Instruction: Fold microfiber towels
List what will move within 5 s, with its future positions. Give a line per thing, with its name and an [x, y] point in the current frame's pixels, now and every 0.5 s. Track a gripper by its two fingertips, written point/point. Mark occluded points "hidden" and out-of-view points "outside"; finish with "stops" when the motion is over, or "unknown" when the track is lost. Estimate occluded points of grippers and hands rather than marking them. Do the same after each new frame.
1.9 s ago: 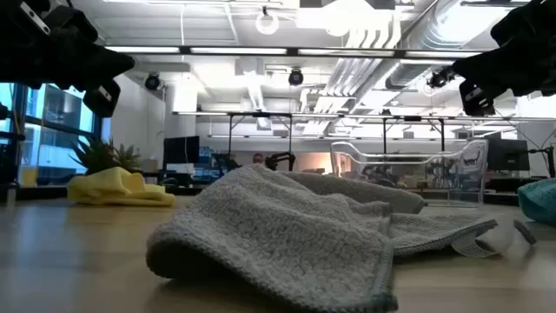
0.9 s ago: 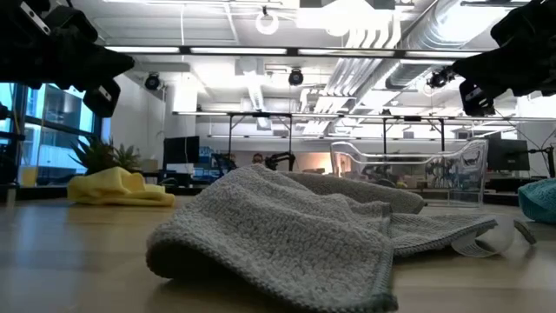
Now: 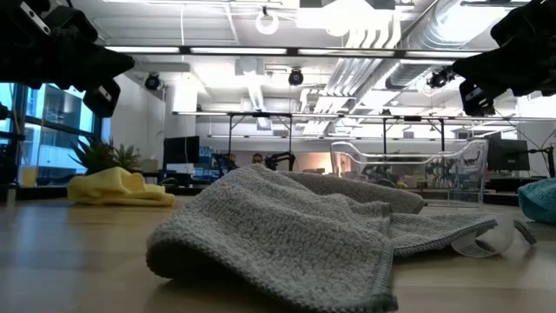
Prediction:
gray microfiber towel: [317, 233] [317, 233] [317, 233] [317, 233] [317, 233] [317, 233] [317, 233] [317, 232] [321, 222] [445, 156] [453, 148]
robot's left gripper: [133, 64]/[133, 64] [133, 65]/[133, 64] [133, 64]/[133, 64] [133, 64]/[133, 64] [133, 64]/[133, 64] [134, 28]/[134, 27] [140, 27]/[139, 27] [148, 50]/[148, 50] [164, 29]/[164, 29] [250, 24]/[249, 10] [341, 17]/outside
robot's right gripper: [454, 68]/[454, 68] [454, 68]/[454, 68] [452, 52]/[452, 52] [429, 8]/[426, 15] [402, 71]/[410, 106] [408, 159]/[438, 191] [386, 185]/[424, 220] [389, 186]/[407, 204] [395, 122]/[396, 123] outside outside

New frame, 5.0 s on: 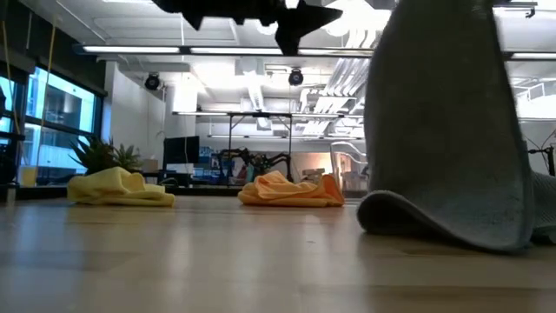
gray microfiber towel: [453, 148] [483, 172] [484, 176] [484, 177] [471, 169] [386, 143] [311, 144] [289, 176] [294, 191] stops
robot's left gripper: [341, 17]/outside [374, 93]/[364, 65] [437, 139]/[435, 122] [444, 168]/[444, 163] [433, 170]/[433, 170] [312, 93]/[312, 93] [210, 92]/[210, 92] [185, 159]/[181, 152] [185, 117]/[157, 96] [191, 182]/[152, 182] [172, 194]/[120, 206]
robot's right gripper: outside outside outside outside outside [422, 17]/[422, 17] [394, 96]/[394, 96] [414, 127]/[414, 127] [414, 125]/[414, 125] [409, 122]/[409, 122] [411, 120]/[411, 120]

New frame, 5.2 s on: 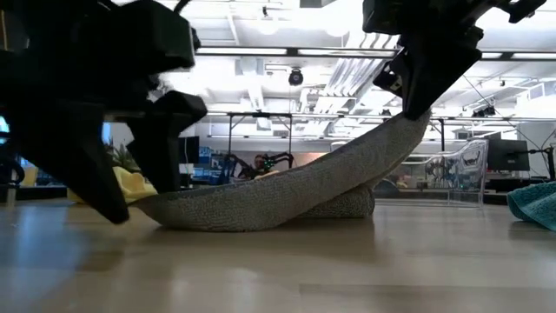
gray microfiber towel: [294, 190] [292, 190] [294, 112] [284, 73] [292, 89] [295, 120] [292, 133] [310, 148] [328, 188] [330, 193] [332, 197]
robot's left gripper: [178, 209]/[131, 227] [154, 223]/[149, 226] [155, 38]/[155, 38] outside [175, 5]/[175, 5] [126, 63]/[126, 63] [14, 120]/[14, 120] [86, 126]/[86, 125] [188, 151]/[188, 151] [181, 181]/[181, 181] [188, 179]/[188, 180]
robot's right gripper: [410, 120]/[410, 120] [411, 117]/[411, 117] [407, 18]/[407, 18] outside [396, 2]/[396, 2] [451, 37]/[451, 37] outside [508, 71]/[508, 71] [437, 135]/[437, 135] [437, 147]/[437, 147] [437, 162]/[437, 162]

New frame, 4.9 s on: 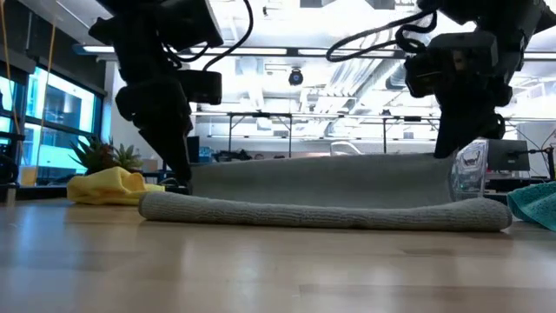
gray microfiber towel: [330, 197] [339, 201] [328, 212] [328, 212] [328, 212] [363, 216] stops
robot's left gripper: [187, 180]/[187, 180] [190, 178]/[189, 179] [183, 132]/[183, 130] [214, 115]/[213, 106] [219, 175]/[219, 172] [213, 200]/[212, 201] [228, 161]/[227, 159] [238, 212]/[238, 212] [223, 197]/[223, 197] [225, 155]/[225, 155] [221, 198]/[221, 198]
robot's right gripper: [439, 160]/[439, 160] [433, 161]/[435, 163] [441, 138]/[455, 154] [426, 137]/[428, 151] [428, 215]/[428, 216] [471, 228]/[471, 228] [471, 228]/[471, 228] [483, 229]/[483, 229] [470, 218]/[470, 218] [458, 167]/[458, 167] [465, 192]/[465, 192]

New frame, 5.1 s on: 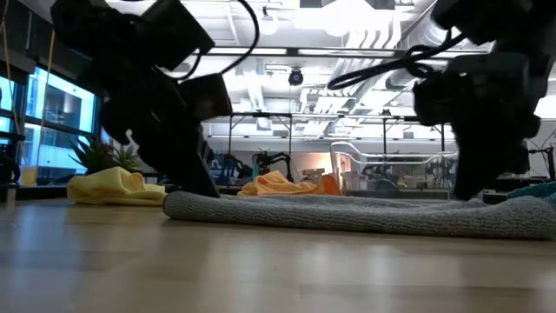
gray microfiber towel: [361, 216] [338, 213] [317, 210] [312, 210] [312, 210] [312, 210] [312, 210] [312, 210] [321, 206] [337, 199] [353, 193]
robot's left gripper: [219, 208]/[219, 208] [203, 219]/[203, 219] [191, 215]/[191, 215] [215, 155]/[215, 155] [220, 88]/[220, 88] [223, 86]/[223, 86] [226, 77]/[226, 77] [228, 67]/[228, 67] [230, 64]/[230, 64] [225, 85]/[225, 85] [233, 184]/[233, 184]
robot's right gripper: [457, 200]/[457, 200] [434, 220]/[434, 220] [429, 208]/[429, 208] [441, 140]/[441, 141] [423, 187]/[459, 207] [409, 206]/[448, 223] [416, 209]/[448, 223] [417, 214]/[450, 229] [439, 233]/[441, 234] [441, 196]/[441, 196] [386, 150]/[386, 150]

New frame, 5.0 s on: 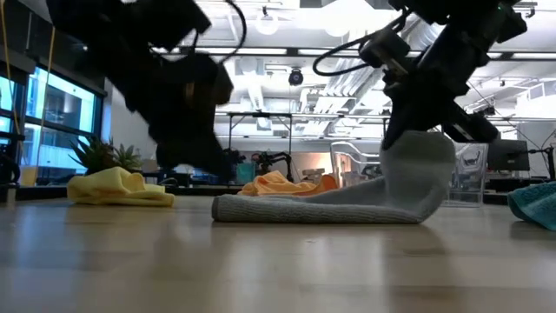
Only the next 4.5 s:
gray microfiber towel: [353, 193] [330, 193] [308, 193] [290, 191] [276, 191] [268, 192] [254, 195] [240, 195] [236, 198] [236, 198]
robot's left gripper: [233, 184]/[233, 184] [249, 216]/[249, 216] [206, 212]/[206, 212] [189, 209]/[189, 209] [156, 195]/[156, 195] [152, 211]/[152, 211] [153, 211]/[153, 211] [153, 211]/[153, 211] [153, 183]/[153, 183] [201, 149]/[202, 148]
robot's right gripper: [386, 150]/[386, 150] [346, 147]/[346, 147] [318, 148]/[318, 148] [305, 136]/[305, 136] [299, 126]/[299, 126] [291, 141]/[291, 141] [240, 154]/[240, 154] [218, 127]/[235, 155] [256, 88]/[272, 124] [365, 143]/[375, 156]

